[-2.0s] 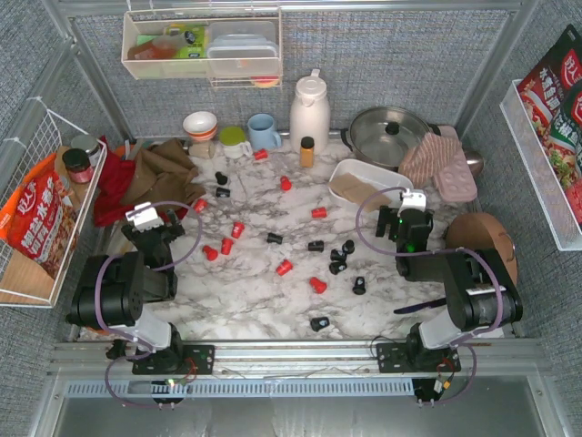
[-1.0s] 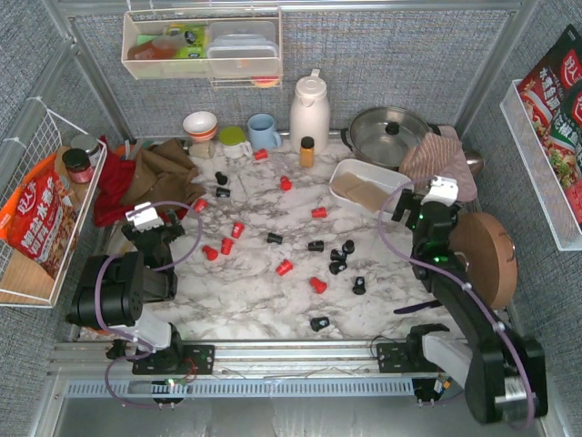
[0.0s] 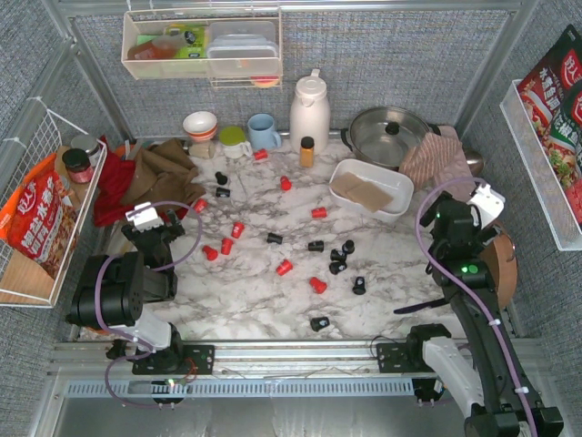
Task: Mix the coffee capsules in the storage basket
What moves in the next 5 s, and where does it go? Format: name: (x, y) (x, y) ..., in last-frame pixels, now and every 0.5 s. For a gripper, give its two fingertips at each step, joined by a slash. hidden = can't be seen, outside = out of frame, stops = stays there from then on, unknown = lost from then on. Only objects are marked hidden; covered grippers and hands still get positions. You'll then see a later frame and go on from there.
brown cardboard sheet: (370, 197) (370, 197) (370, 197) (370, 197) hidden hidden hidden hidden (370, 180) (439, 155) (435, 182)
robot's left gripper: (141, 224)/(170, 213) (141, 224)/(170, 213) (141, 224)/(170, 213) (134, 192)/(164, 178) (142, 182)/(173, 168) stops
robot's right gripper: (439, 211)/(470, 232) (410, 218)/(442, 232) (383, 215)/(416, 221) (363, 206)/(396, 204) (354, 205)/(384, 199) (355, 205)/(373, 196) (359, 201)/(371, 194) (366, 195)/(366, 195) (380, 175)/(380, 175) (428, 158)/(428, 158) (444, 166)/(444, 166)

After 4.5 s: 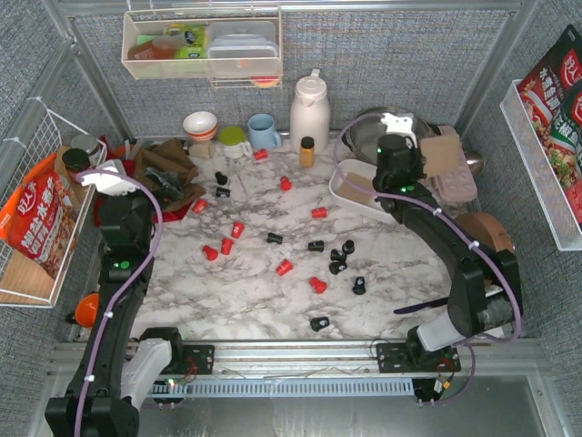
brown cardboard sheet: (439, 155) (436, 182) (432, 208) hidden hidden hidden hidden hidden (431, 214) stops
brown cardboard sheet: (356, 188) (356, 188) (356, 188) (356, 188) (356, 188) (356, 188) (356, 189) (356, 191) (362, 183) (407, 180) (435, 191)
robot's left gripper: (143, 183)/(172, 169) (144, 182)/(173, 168) (145, 182)/(173, 169) (145, 182)/(174, 169) (146, 183)/(175, 169) (146, 183)/(174, 169) (146, 183)/(175, 169) (147, 183)/(175, 170) (148, 183)/(176, 170) (152, 184)/(180, 171) (161, 183)/(188, 172)
robot's right gripper: (425, 157)/(425, 157) (445, 165)/(445, 165) (419, 168)/(445, 172) (365, 174)/(388, 179) (360, 179)/(380, 186) (359, 184)/(379, 190) (371, 189)/(372, 190) (375, 182)/(375, 182) (382, 171)/(382, 171) (432, 168)/(432, 168) (468, 180)/(468, 180)

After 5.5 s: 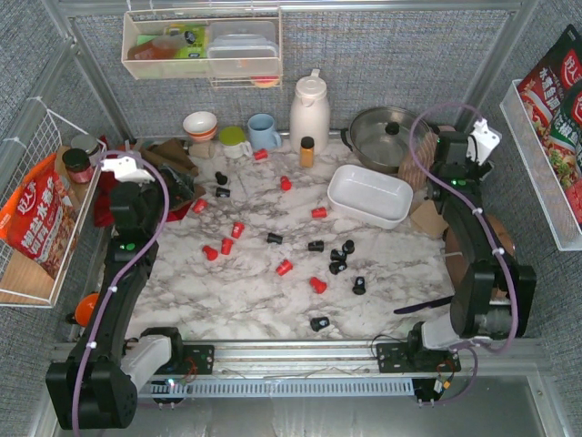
robot's left gripper: (163, 183)/(190, 172) (170, 185)/(197, 175) (194, 195)/(225, 192) (213, 239)/(237, 235) (219, 249)/(237, 245) (221, 244)/(236, 241) (220, 251)/(234, 249) (221, 249)/(235, 247) (222, 248)/(233, 246) (223, 247)/(233, 245) (245, 235)/(255, 237)
robot's right gripper: (453, 162)/(474, 177) (386, 179)/(415, 182) (359, 216)/(384, 212) (352, 217)/(377, 213) (347, 221)/(371, 218) (345, 222)/(369, 218) (344, 223)/(368, 219) (343, 224)/(367, 219) (343, 223)/(367, 219) stops

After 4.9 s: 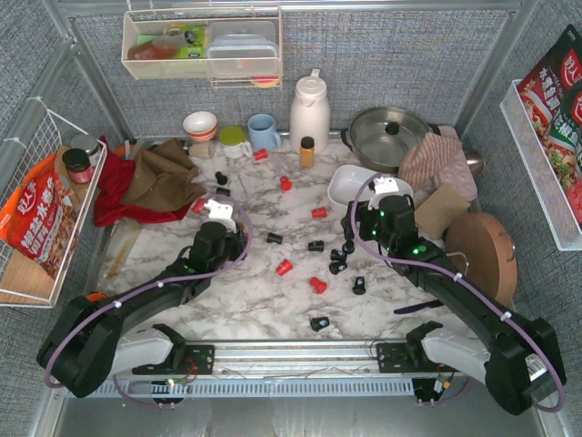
red coffee capsule: hidden (298, 235) (324, 237) (328, 245) (329, 247) hidden hidden hidden hidden (388, 195) (388, 195)
robot's left gripper: (239, 238)/(249, 239) (296, 234)/(304, 240) (326, 233)/(332, 243) (334, 236)/(340, 246) (335, 237)/(341, 247) (320, 229)/(339, 257) (282, 219)/(311, 233) (260, 229)/(291, 239) (258, 232)/(289, 241) (266, 244)/(293, 255) (271, 264)/(291, 276)
robot's right gripper: (342, 220)/(365, 216) (330, 223)/(351, 218) (327, 235)/(346, 228) (324, 240)/(339, 234) (328, 240)/(336, 236) (340, 229)/(351, 227) (368, 206)/(381, 206) (384, 193)/(397, 195) (382, 192)/(407, 198) (371, 214)/(396, 217) (364, 214)/(389, 216)

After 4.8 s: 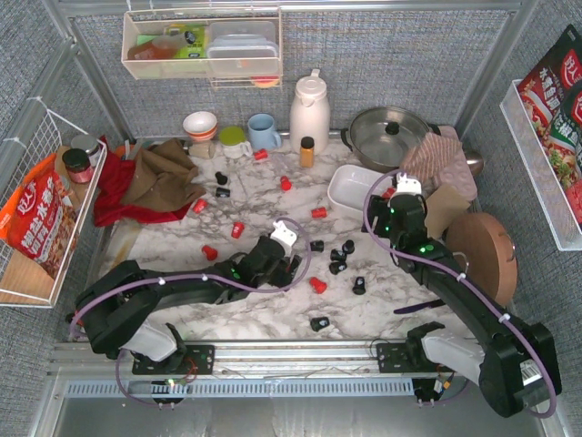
red coffee capsule: (284, 267) hidden hidden (298, 249) (315, 236) hidden hidden (318, 243) (325, 240) hidden (377, 208)
robot's left gripper: (272, 259)/(295, 272) (275, 266)/(290, 276) (284, 265)/(292, 270) (293, 250)/(301, 257) (317, 238)/(324, 246) (321, 234)/(328, 243) (321, 235)/(328, 243) (318, 232)/(330, 245) (307, 229)/(329, 254) (283, 221)/(312, 234) (272, 243)/(301, 255)
robot's right gripper: (366, 214)/(390, 216) (362, 215)/(387, 216) (361, 215)/(386, 215) (333, 216)/(354, 214) (317, 235)/(334, 227) (312, 238)/(326, 231) (314, 237)/(322, 232) (314, 237)/(322, 233) (319, 235)/(328, 230) (372, 207)/(385, 208) (374, 179)/(399, 182)

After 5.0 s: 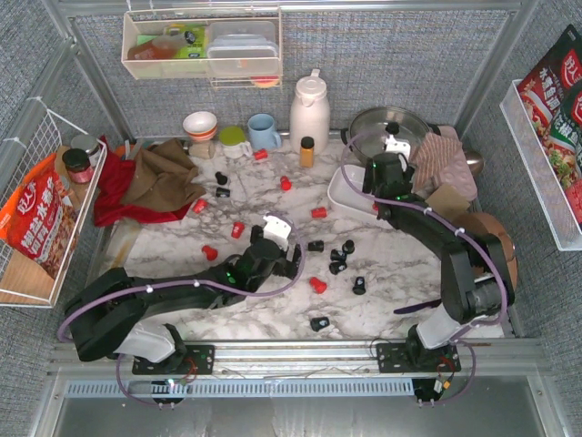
red coffee capsule: (317, 285) (317, 285) hidden hidden hidden (307, 262) (313, 258) hidden hidden (392, 204) hidden
robot's left gripper: (273, 243)/(301, 255) (295, 257)/(316, 275) (311, 267)/(332, 287) (312, 275)/(326, 289) (305, 270)/(316, 281) (308, 250)/(319, 264) (310, 243)/(321, 258) (299, 236)/(322, 263) (308, 248)/(329, 274) (319, 282)/(333, 310) (322, 305)/(333, 332)
robot's right gripper: (374, 178)/(399, 182) (363, 199)/(390, 200) (361, 222)/(388, 222) (360, 222)/(387, 222) (355, 224)/(381, 223) (310, 241)/(325, 233) (303, 252)/(315, 241) (309, 243)/(311, 242) (386, 199)/(393, 200) (383, 180)/(407, 186) (379, 198)/(403, 204)

